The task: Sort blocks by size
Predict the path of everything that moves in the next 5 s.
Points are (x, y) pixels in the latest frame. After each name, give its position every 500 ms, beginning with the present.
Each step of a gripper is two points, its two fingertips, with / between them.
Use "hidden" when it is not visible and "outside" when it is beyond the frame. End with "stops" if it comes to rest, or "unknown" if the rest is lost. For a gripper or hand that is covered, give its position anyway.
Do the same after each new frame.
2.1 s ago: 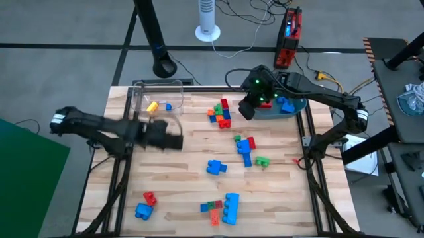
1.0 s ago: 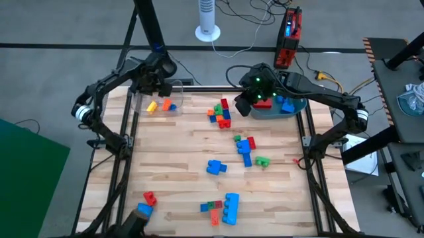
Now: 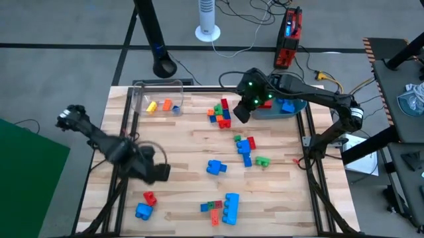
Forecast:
large red single-stud block: (150, 198) hidden hidden hidden hidden hidden hidden (178, 161) (182, 110) (194, 105) (204, 101)
left gripper: (152, 167)/(146, 180) (154, 192)/(145, 203) (154, 192)/(143, 202) (154, 192)/(144, 202) (154, 194)/(145, 203) (153, 195)/(147, 203) (158, 192)/(152, 201) (180, 156)/(177, 167) (183, 104)/(187, 117) (194, 100)/(198, 112) (204, 96)/(209, 108)
right gripper: (234, 109)/(244, 114) (231, 108)/(242, 114) (231, 108)/(242, 114) (231, 108)/(242, 114) (231, 108)/(242, 114) (231, 108)/(242, 114) (231, 108)/(242, 114) (228, 106)/(239, 114) (215, 104)/(225, 112) (207, 100)/(212, 116) (206, 99)/(208, 116)

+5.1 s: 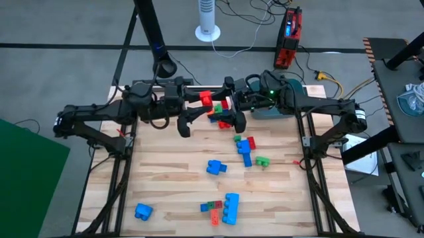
large red single-stud block: (206, 100) (214, 100) (215, 101) hidden (268, 102) hidden hidden hidden hidden (269, 104) (269, 104)
left gripper: (206, 95)/(211, 108) (214, 95)/(218, 110) (210, 93)/(213, 108) (193, 81)/(197, 93) (193, 84)/(199, 98) (185, 90)/(190, 103) (178, 95)/(182, 108) (172, 100)/(175, 112) stops
right gripper: (206, 99)/(208, 116) (207, 100)/(209, 116) (213, 102)/(210, 114) (260, 95)/(269, 99) (260, 95)/(274, 97) (252, 105)/(265, 108) (244, 116)/(257, 119) (237, 126)/(250, 129) (236, 135)/(251, 137) (235, 140)/(250, 143) (234, 142)/(249, 145)

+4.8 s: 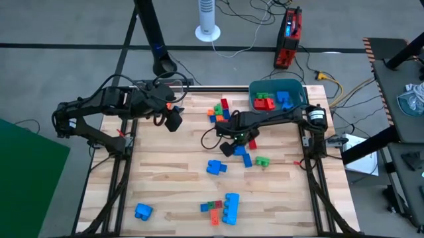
large red single-stud block: (269, 104) (269, 104) (269, 104) (269, 104) (269, 104) (272, 105) (277, 107) stops
large blue square block: (239, 149) (239, 149) (239, 149) (239, 148) (247, 132) (259, 106) (257, 102) stops
left gripper: (172, 100)/(175, 112) (172, 100)/(175, 112) (172, 100)/(175, 112) (172, 101)/(175, 113) (172, 102)/(176, 114) (172, 102)/(176, 113) (172, 101)/(175, 113) (166, 120)/(163, 132) (155, 163)/(143, 171) (150, 193)/(134, 197) (151, 204)/(134, 208)
right gripper: (235, 141)/(249, 145) (234, 143)/(248, 146) (234, 145)/(247, 147) (233, 146)/(245, 148) (241, 129)/(253, 131) (256, 103)/(267, 105) (259, 99)/(271, 101) (262, 95)/(276, 99) (259, 91)/(273, 98) (255, 92)/(267, 99) (253, 93)/(265, 99)

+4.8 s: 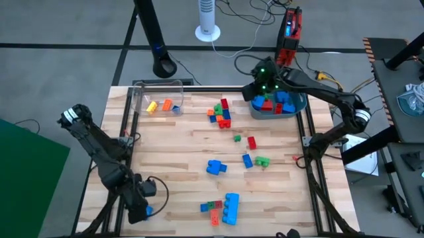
large blue square block: (144, 212) (144, 212) hidden (156, 196) (156, 196) (156, 196) (156, 196) (156, 196) (156, 196) hidden hidden
left gripper: (150, 202)/(133, 205) (152, 208)/(135, 212) (154, 203)/(139, 209) (161, 192)/(147, 200) (158, 188)/(142, 194) (159, 188)/(144, 195) (160, 189)/(145, 196) (162, 190)/(146, 198) stops

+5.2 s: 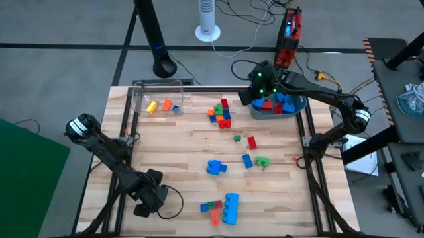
large blue square block: hidden hidden hidden hidden hidden (164, 144) (179, 119) (193, 117) (198, 115) (202, 114) (207, 115)
left gripper: (162, 191)/(148, 199) (160, 191)/(146, 202) (158, 192)/(146, 204) (158, 193)/(147, 203) (158, 178)/(149, 189) (163, 136)/(169, 149) (176, 111)/(190, 124) (193, 108)/(204, 123) (200, 105)/(208, 122) (204, 104)/(210, 122) (210, 105)/(214, 123)
right gripper: (249, 95)/(261, 101) (249, 95)/(261, 101) (249, 95)/(261, 101) (249, 95)/(261, 101) (249, 95)/(261, 101) (248, 95)/(260, 102) (236, 102)/(247, 108) (221, 107)/(228, 112) (216, 109)/(223, 113) (213, 105)/(219, 110) (211, 105)/(217, 111)

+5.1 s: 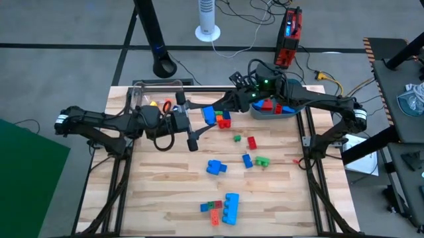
large blue square block: (209, 115) (209, 112) (210, 111) (211, 112) (212, 112) (212, 108) (211, 107) (211, 107) (211, 107) (215, 103) (269, 97)
left gripper: (211, 105)/(215, 124) (212, 102)/(215, 122) (213, 101)/(216, 120) (214, 102)/(217, 122) (215, 102)/(217, 122) (212, 99)/(216, 118) (211, 99)/(216, 118) (210, 99)/(216, 118) (210, 99)/(215, 118) (201, 95)/(211, 118) (196, 104)/(207, 123)
right gripper: (211, 105)/(217, 111) (213, 112)/(217, 115) (211, 111)/(216, 115) (209, 114)/(214, 118) (208, 116)/(213, 120) (209, 111)/(213, 115) (208, 110)/(212, 114) (208, 110)/(212, 114) (207, 110)/(211, 114) (212, 106)/(216, 110) (266, 97)/(273, 99)

